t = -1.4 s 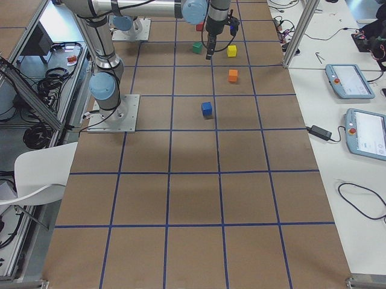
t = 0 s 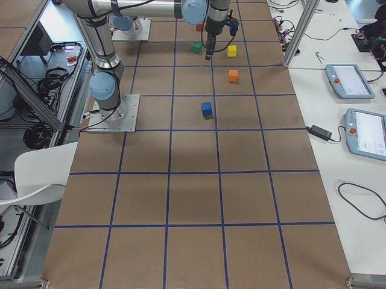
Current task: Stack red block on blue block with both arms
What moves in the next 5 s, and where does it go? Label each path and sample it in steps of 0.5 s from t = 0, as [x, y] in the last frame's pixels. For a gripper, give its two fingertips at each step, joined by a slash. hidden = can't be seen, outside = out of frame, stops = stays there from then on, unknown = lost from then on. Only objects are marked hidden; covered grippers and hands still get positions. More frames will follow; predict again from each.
red block: [200, 27] [200, 27] [200, 27] [200, 27] [200, 27] [200, 27] [207, 33] [208, 45] [208, 58] [209, 67] [209, 67]
robot's left gripper: outside outside [205, 3]/[204, 10] [202, 15]/[201, 22] [201, 19]/[200, 26] [204, 19]/[204, 23] [210, 27]/[210, 31] [206, 49]/[206, 53] [209, 58]/[209, 63] [215, 50]/[216, 58] [222, 17]/[221, 23]

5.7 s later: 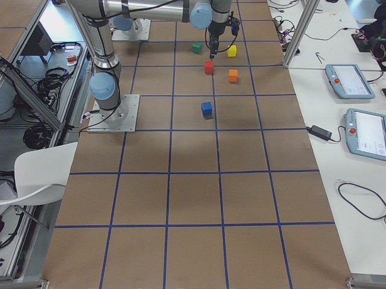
red block: [209, 67] [209, 67] [209, 67] [209, 67] [209, 67] [209, 67] [209, 67] [209, 67] [209, 67] [214, 66] [218, 65]
robot's right gripper: [211, 45]/[212, 57] [212, 44]/[214, 55] [213, 44]/[214, 55] [211, 45]/[212, 56] [209, 50]/[210, 60] [209, 54]/[209, 64] [209, 57]/[209, 67] [208, 59]/[209, 69] [208, 62]/[209, 68] [212, 60]/[212, 66] [218, 60]/[218, 66]

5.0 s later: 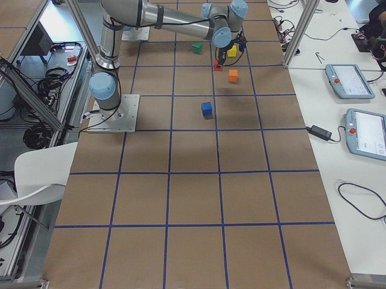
red block: [218, 65] [217, 76] [215, 88] [212, 94] [209, 98] [207, 102] stops
robot's right gripper: [219, 61]/[218, 67] [220, 71]/[220, 78] [216, 83]/[217, 91] [211, 94]/[212, 102] [208, 98]/[209, 105] [207, 98]/[208, 105] [206, 98]/[207, 106] [205, 99]/[207, 106] [206, 96]/[209, 107] [213, 86]/[216, 99] [218, 61]/[220, 73]

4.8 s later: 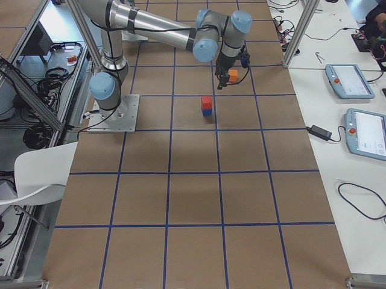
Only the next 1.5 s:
robot's right gripper: [217, 75]/[219, 88] [218, 49]/[219, 61] [215, 49]/[215, 61] [212, 47]/[212, 59]

